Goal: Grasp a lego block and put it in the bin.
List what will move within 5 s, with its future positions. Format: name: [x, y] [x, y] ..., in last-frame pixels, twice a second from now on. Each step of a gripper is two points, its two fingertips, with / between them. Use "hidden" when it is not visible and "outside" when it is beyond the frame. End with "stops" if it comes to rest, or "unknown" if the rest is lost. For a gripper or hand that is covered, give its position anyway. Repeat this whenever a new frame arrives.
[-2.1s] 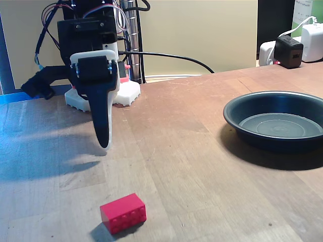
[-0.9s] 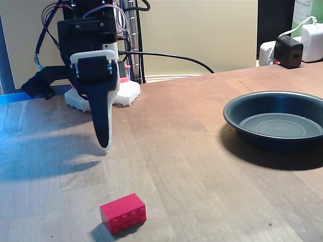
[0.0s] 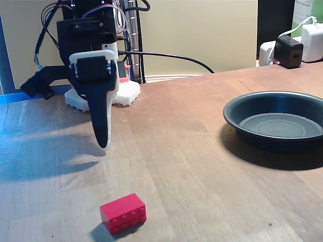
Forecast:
black and white gripper: [105, 149]/[103, 146] [106, 142]/[107, 140] [104, 129]/[108, 129] [103, 131]/[109, 133] [111, 150]/[127, 155] [120, 159]/[147, 171] [118, 176]/[146, 192] [120, 183]/[148, 200] [122, 193]/[150, 212] [124, 199]/[152, 220] [123, 202]/[141, 222]

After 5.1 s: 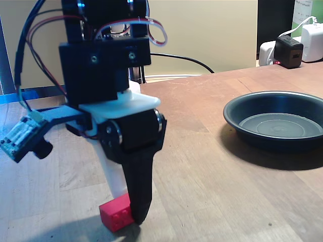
red lego block: [122, 212] [117, 202] [155, 139] [201, 107] [226, 92] [246, 93] [266, 99] [282, 107] [291, 119] [296, 125] [296, 125]
black and white gripper: [123, 203]/[139, 222] [118, 194]/[132, 213] [157, 134]/[171, 147] [204, 104]/[216, 115] [228, 88]/[239, 98] [248, 89]/[260, 99] [268, 94]/[281, 104] [278, 98]/[289, 108] [270, 103]/[279, 109] [227, 94]/[235, 96] [186, 107]/[193, 108]

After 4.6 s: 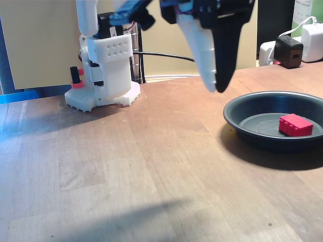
black and white gripper: [212, 90]/[221, 91] [180, 111]/[186, 112] [147, 132]/[152, 132] [121, 150]/[124, 149] [117, 153]/[119, 151] [116, 156]/[116, 153] stops

